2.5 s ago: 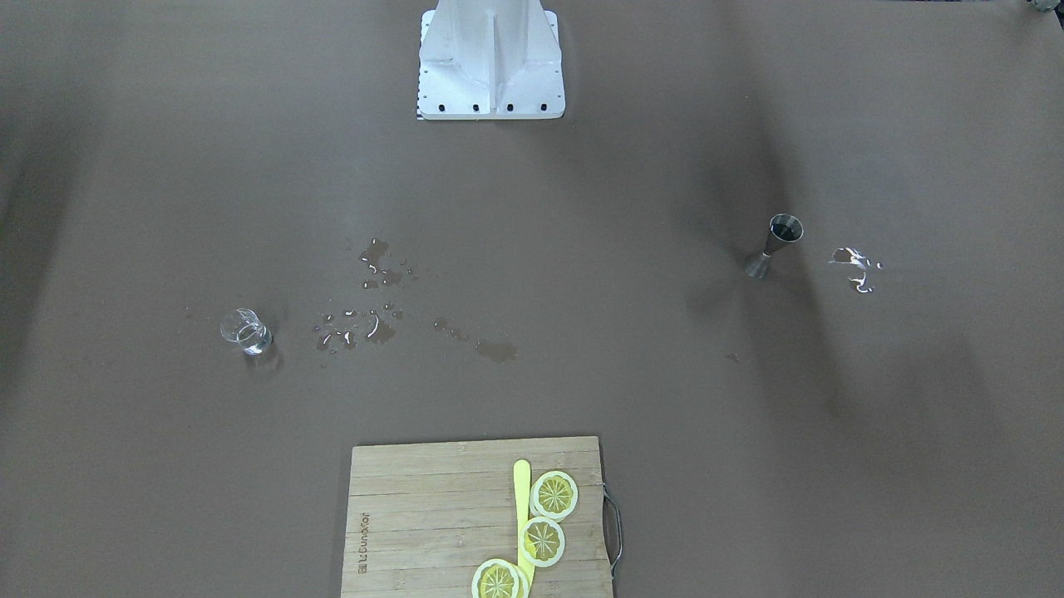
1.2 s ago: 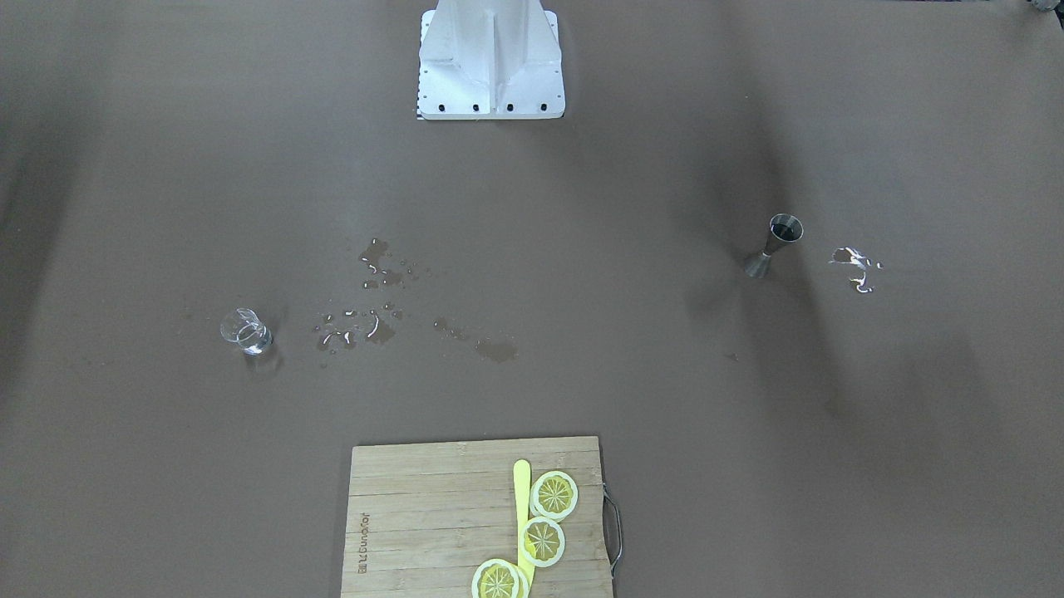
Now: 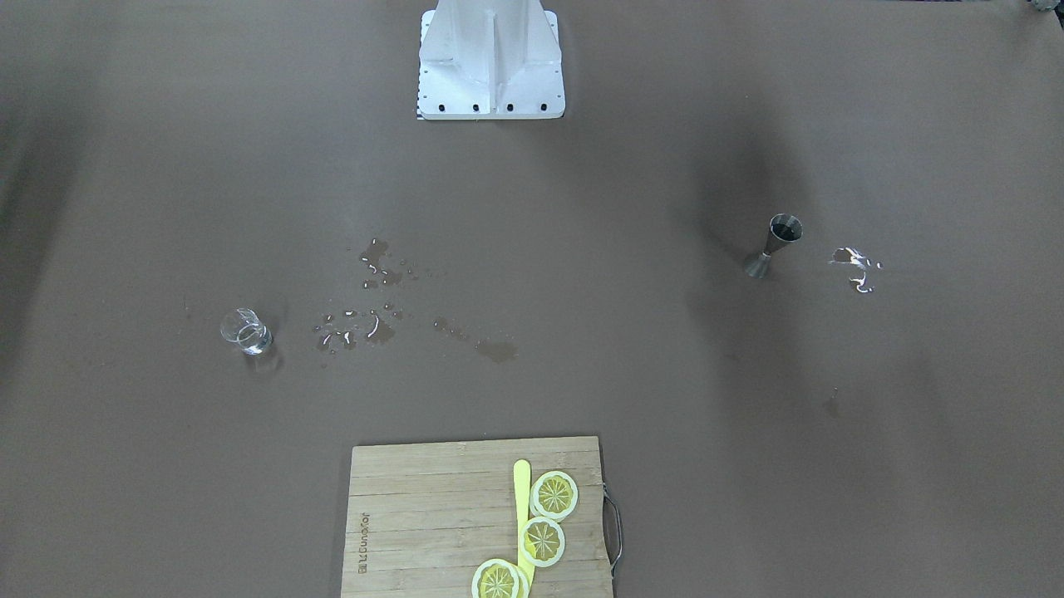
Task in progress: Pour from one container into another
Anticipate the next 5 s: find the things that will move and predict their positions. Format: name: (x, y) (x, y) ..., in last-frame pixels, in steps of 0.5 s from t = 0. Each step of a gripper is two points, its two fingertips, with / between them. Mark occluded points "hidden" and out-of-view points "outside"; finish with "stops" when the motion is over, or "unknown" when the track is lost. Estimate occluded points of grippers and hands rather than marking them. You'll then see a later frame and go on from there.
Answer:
robot's left gripper: outside outside/(1032, 211) (994, 185)/(948, 201) (900, 183)/(855, 199) (822, 172)/(776, 187) (806, 166)/(757, 178) (780, 169)/(734, 179) (786, 187)/(743, 198) (794, 204)/(749, 213) (789, 219)/(743, 228) (797, 226)/(748, 236)
robot's right gripper: outside outside outside outside (33, 302)/outside (87, 315)/(33, 375) (151, 300)/(113, 361) (176, 299)/(143, 358) (187, 303)/(154, 361) (215, 304)/(183, 359) (235, 309)/(203, 362)

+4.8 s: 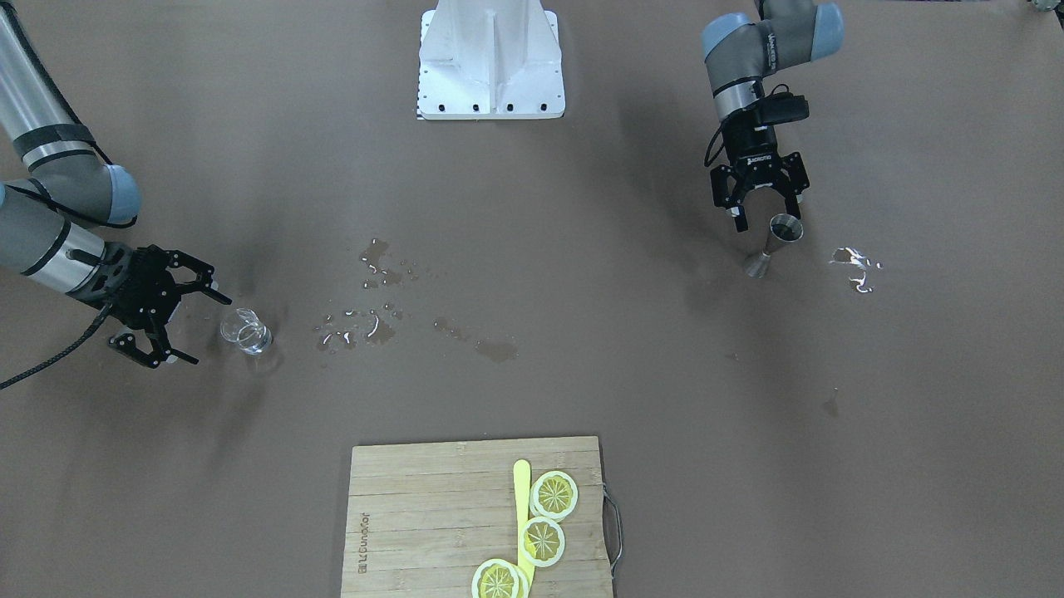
steel jigger: (775, 244) (775, 244) (775, 244) (775, 244) (776, 244) (766, 246) (736, 251) (705, 256) (663, 263) (598, 277) (547, 266)
robot's left gripper: (793, 223)/(745, 232) (791, 232)/(743, 244) (796, 247)/(750, 259) (796, 253)/(756, 265) (788, 258)/(758, 266) (784, 265)/(773, 268) (798, 272)/(785, 275) (752, 285)/(737, 285) (665, 298)/(649, 294) (600, 309)/(586, 302) (562, 299)/(551, 291)
robot's right gripper: (228, 306)/(197, 360) (242, 310)/(211, 363) (243, 301)/(213, 355) (240, 298)/(211, 352) (245, 303)/(217, 357) (252, 309)/(224, 363) (260, 314)/(233, 365) (262, 316)/(235, 365) (264, 318)/(237, 366) (267, 320)/(243, 364) (269, 324)/(250, 360)

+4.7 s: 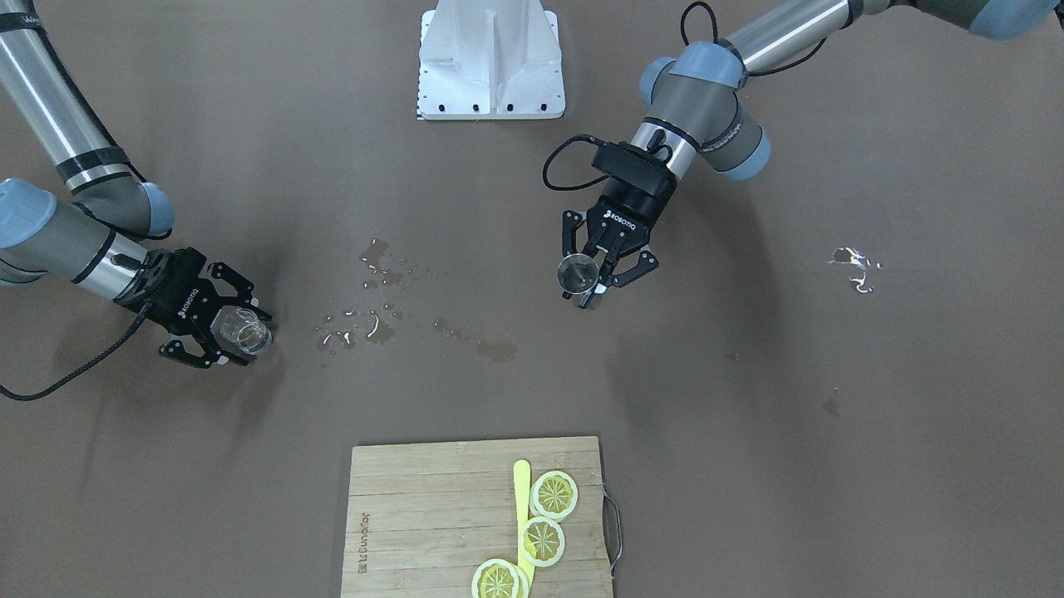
small clear glass cup: (244, 331) (244, 331) (244, 331) (230, 331) (204, 331) (180, 330) (189, 318) (197, 307) (214, 293) (250, 275) (285, 257)
steel jigger: (577, 281) (533, 260) (489, 239) (467, 227) (465, 224) (462, 221) (462, 221) (461, 221) (462, 224) (467, 233) (472, 242)
robot's left gripper: (584, 309)/(571, 302) (550, 296)/(539, 287) (484, 267)/(474, 257) (456, 246)/(448, 236) (455, 244)/(447, 234) (456, 245)/(448, 235) (456, 244)/(448, 234) (456, 244)/(448, 234) (455, 246)/(447, 236) (464, 258)/(455, 248) (469, 269)/(461, 259)
robot's right gripper: (268, 321)/(245, 363) (269, 328)/(254, 356) (270, 327)/(255, 355) (251, 331)/(235, 360) (232, 331)/(213, 362) (214, 330)/(194, 362) (221, 324)/(201, 355) (231, 304)/(214, 337) (246, 296)/(231, 330) (273, 286)/(257, 322) (303, 259)/(289, 293)

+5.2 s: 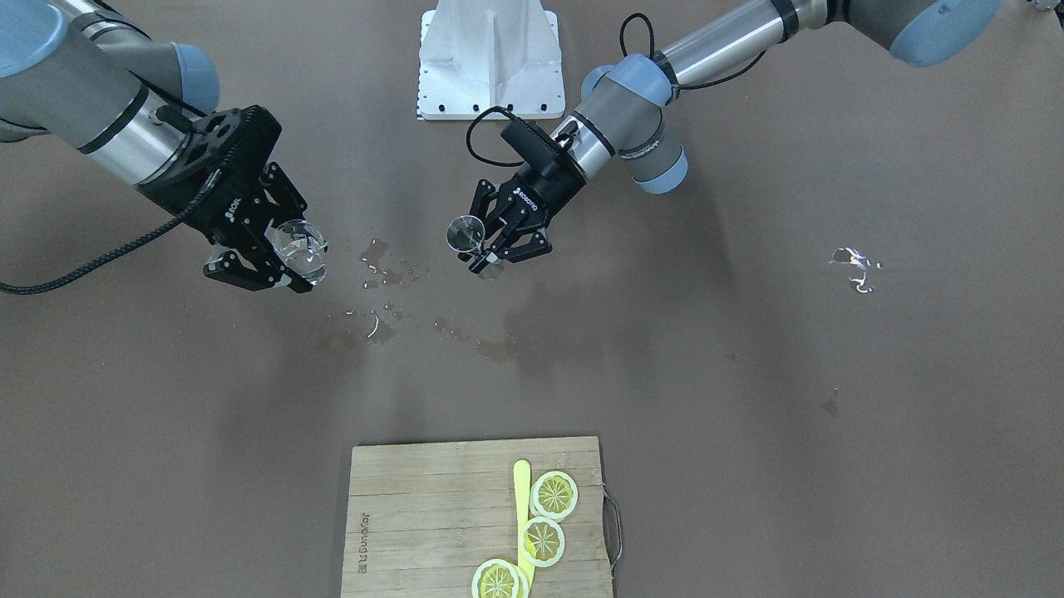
small clear glass cup: (299, 249) (333, 247) (367, 246) (394, 243) (399, 240) (405, 237) (409, 234) (406, 232) (404, 230) (409, 236) (416, 245)
robot's right gripper: (322, 256)/(309, 289) (353, 256)/(345, 287) (382, 253)/(377, 284) (395, 252)/(390, 283) (406, 249)/(402, 280) (404, 244)/(401, 274) (404, 237)/(403, 268) (399, 233)/(403, 264) (392, 235)/(397, 267) (402, 247)/(408, 279) (405, 249)/(410, 282)

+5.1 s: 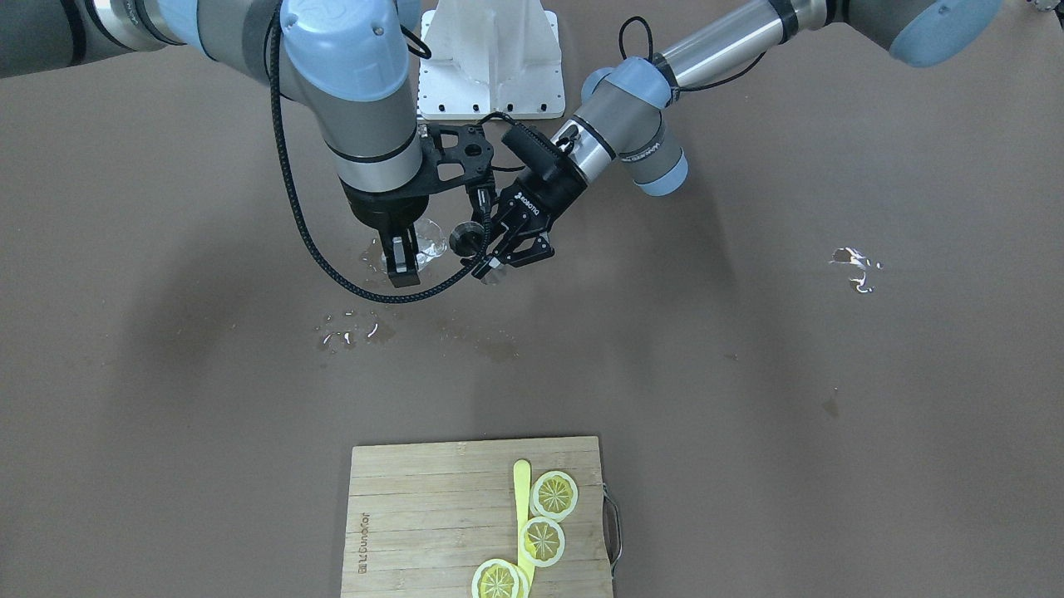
small clear glass cup: (417, 246) (416, 241) (414, 235) (418, 232) (424, 230) (429, 228) (433, 229) (432, 229) (433, 231) (437, 235) (442, 239)
robot's right gripper: (405, 248)/(410, 281) (403, 242)/(407, 276) (401, 233)/(404, 267) (406, 227)/(410, 260) (412, 226)/(416, 260) (415, 220)/(418, 254) (418, 220)/(421, 254) (416, 216)/(418, 251) (417, 218)/(419, 252) (423, 223)/(424, 258) (428, 227)/(428, 262)

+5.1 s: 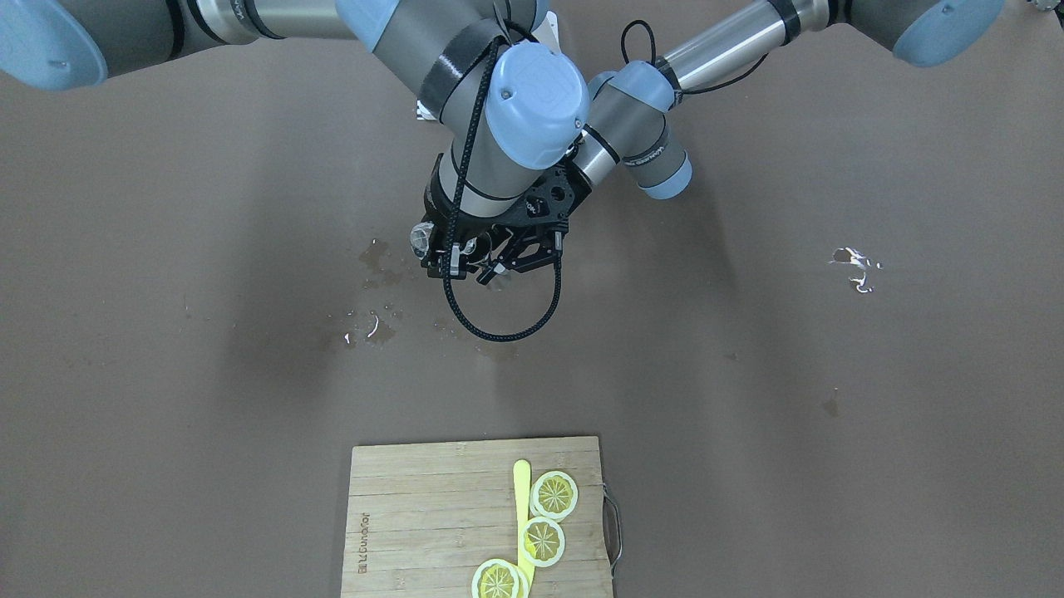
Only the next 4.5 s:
small clear glass cup: (442, 239) (444, 241) (445, 240) (446, 239) (447, 238) (422, 230) (394, 222) (341, 229) (254, 256) (188, 277)
robot's right gripper: (428, 228)/(429, 263) (429, 229)/(429, 265) (429, 227)/(428, 263) (429, 226)/(429, 262) (432, 224)/(432, 261) (428, 221)/(428, 259) (396, 215)/(397, 254) (331, 222)/(331, 263) (264, 253)/(260, 295) (199, 283)/(194, 326)

